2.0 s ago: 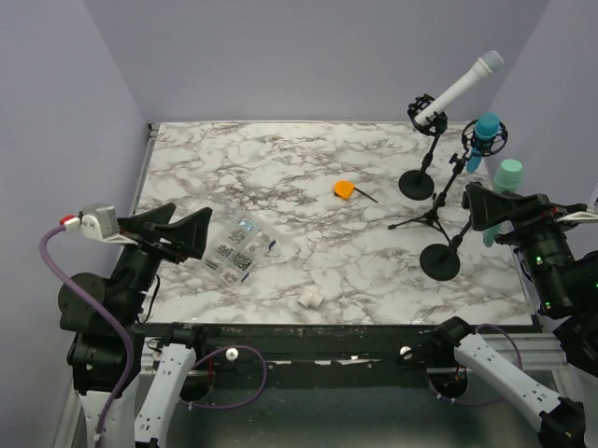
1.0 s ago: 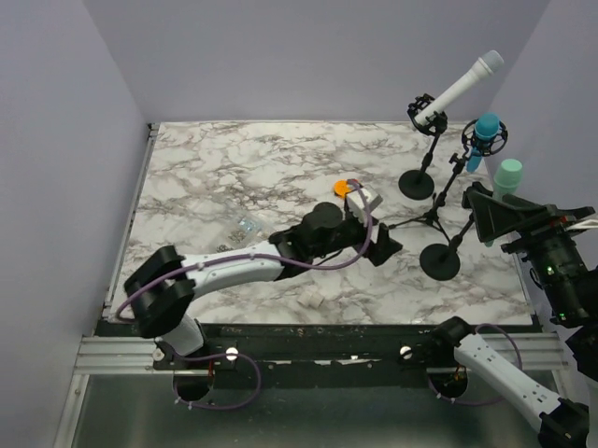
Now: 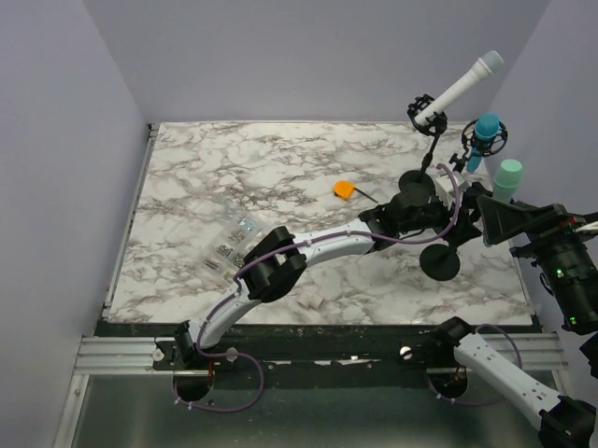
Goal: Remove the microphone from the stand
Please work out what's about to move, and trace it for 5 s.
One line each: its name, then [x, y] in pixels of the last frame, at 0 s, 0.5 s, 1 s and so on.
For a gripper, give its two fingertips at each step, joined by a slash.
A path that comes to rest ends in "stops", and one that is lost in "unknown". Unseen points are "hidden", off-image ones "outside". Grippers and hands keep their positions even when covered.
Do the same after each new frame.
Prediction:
mint green microphone: [502, 201] [500, 198] [450, 196] [402, 195] [390, 196] stops
black round-base stand with clip: [461, 234] [460, 233] [423, 236] [379, 232] [368, 231] [367, 231] [367, 231] [367, 231] [366, 232] stops
robot's left gripper: [463, 213]/[479, 230] [464, 227]/[466, 231] [425, 228]/[426, 230] [377, 227]/[379, 228] [352, 225]/[374, 242] [327, 206]/[353, 228] [356, 184]/[373, 212] [372, 188]/[381, 217] [373, 193]/[377, 207] [365, 190]/[375, 220] [369, 186]/[372, 213]
robot's right gripper: [482, 194]/[515, 199] [480, 195]/[513, 201] [471, 198]/[505, 203] [418, 206]/[453, 201] [381, 202]/[412, 188] [374, 188]/[406, 174] [366, 185]/[390, 172] [369, 183]/[385, 174] [369, 182]/[384, 173] [368, 186]/[383, 176] [367, 189]/[381, 178]

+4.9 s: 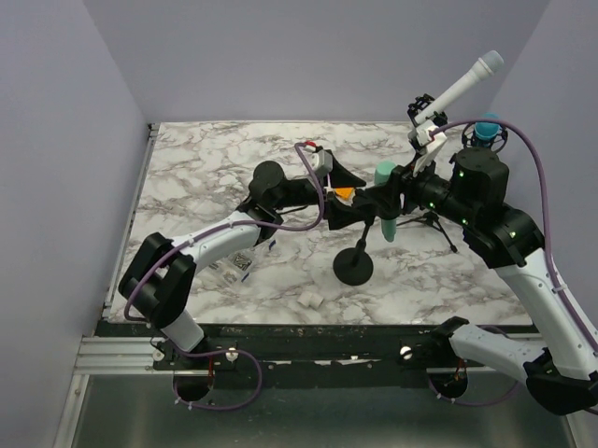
mint green microphone: [387, 200] [386, 195] [408, 157] [414, 149] [367, 173] [334, 193] [335, 198] [331, 201] [315, 200] [307, 190] [311, 169]
robot's left gripper: [367, 184]/[370, 214] [372, 201]/[372, 206] [367, 198]/[368, 207] [347, 188]/[359, 215] [277, 181]/[300, 206] [300, 206]/[319, 219] [320, 216]/[330, 224] [326, 217]/[333, 223] [297, 211]/[306, 213] [280, 226]/[289, 225] [306, 181]/[315, 179]
robot's right gripper: [368, 189]/[381, 178] [367, 185]/[380, 174] [382, 148]/[398, 137] [437, 110]/[452, 109] [354, 145]/[361, 148] [326, 162]/[330, 165] [332, 164]/[335, 166] [332, 167]/[335, 169] [344, 165]/[356, 168] [396, 161]/[411, 165] [421, 163]/[439, 169]

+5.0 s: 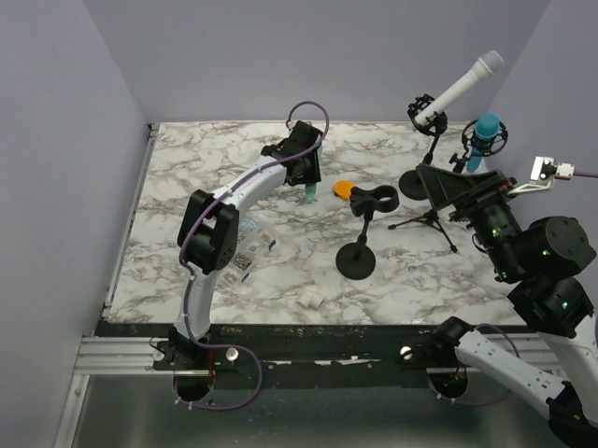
mint green microphone: [311, 169] [306, 170] [308, 178] [319, 181] [327, 182] stops
robot's left gripper: [306, 181]/[315, 180] [301, 186]/[309, 184] [297, 186]/[309, 181] [290, 190]/[308, 183] [291, 189]/[313, 184] [320, 213]/[332, 216] [341, 199]/[355, 199] [352, 209]/[366, 209] [342, 219]/[363, 222] [343, 196]/[366, 197] [340, 221]/[362, 221]
robot's right gripper: [420, 163]/[439, 169] [429, 165]/[450, 172] [432, 163]/[452, 170] [422, 165]/[446, 172] [409, 170]/[440, 177] [381, 187]/[411, 192] [377, 199]/[403, 204] [374, 222]/[398, 226] [376, 207]/[403, 210] [375, 196]/[406, 202] [374, 223]/[405, 227]

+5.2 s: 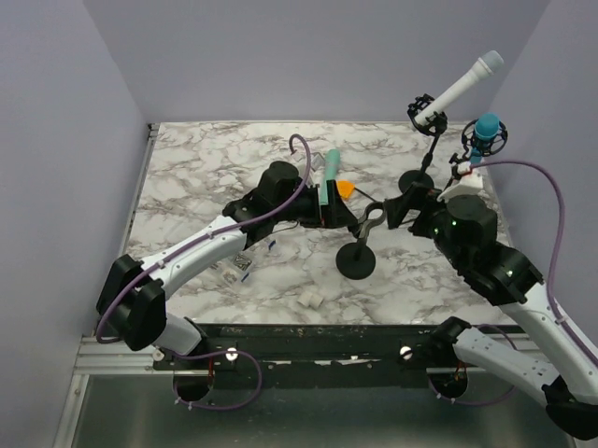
blue microphone: [482, 142] [482, 142] hidden hidden [505, 102] [451, 117] [355, 178] [300, 214] [295, 202] [299, 180] [310, 180]
robot's left gripper: [333, 219]/[357, 220] [315, 208]/[338, 218] [297, 235]/[317, 247] [287, 235]/[307, 252] [291, 235]/[312, 250] [296, 217]/[317, 233] [299, 188]/[324, 203] [291, 220]/[306, 230] [294, 216]/[302, 219] [301, 185]/[309, 184] [314, 182]/[320, 180]
robot's right gripper: [389, 199]/[423, 204] [435, 150]/[478, 162] [479, 115]/[518, 128] [479, 121]/[498, 127] [506, 77]/[530, 85] [467, 89]/[488, 93] [326, 173]/[335, 174] [306, 188]/[312, 188] [315, 171]/[338, 171] [410, 152]/[443, 156] [418, 166]/[451, 174]

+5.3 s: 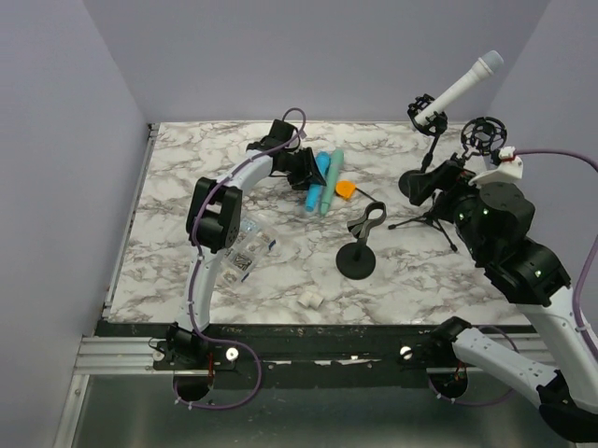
robot's left gripper: [315, 188]/[324, 184] [304, 181]/[326, 170] [297, 155]/[316, 154] [278, 183]/[300, 192] [273, 179]/[296, 191] [274, 179]/[297, 192] stops
robot's right gripper: [410, 176]/[444, 188] [414, 183]/[447, 199] [419, 200]/[438, 222] [433, 199]/[441, 214] [435, 199]/[442, 208] [438, 199]/[442, 203] [434, 196]/[437, 198] [438, 202]/[441, 204] [426, 201]/[448, 211] [427, 190]/[450, 205] [457, 157]/[480, 175]

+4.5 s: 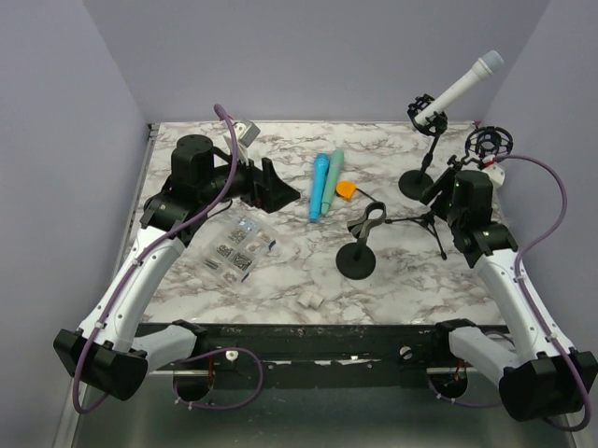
black tripod stand with shock mount: [448, 191] [448, 191] [448, 191] [448, 191] [448, 191] [448, 191] [448, 191] [450, 192] [455, 194] [461, 195] [461, 194]
robot's right gripper: [428, 190]/[450, 204] [455, 159]/[480, 178] [456, 175]/[465, 182] [447, 175]/[462, 185] [464, 161]/[471, 166] [445, 160]/[470, 176] [424, 201]/[443, 217] [431, 203]/[438, 214] [431, 201]/[433, 206] [446, 207]/[450, 212] [441, 202]/[454, 210]

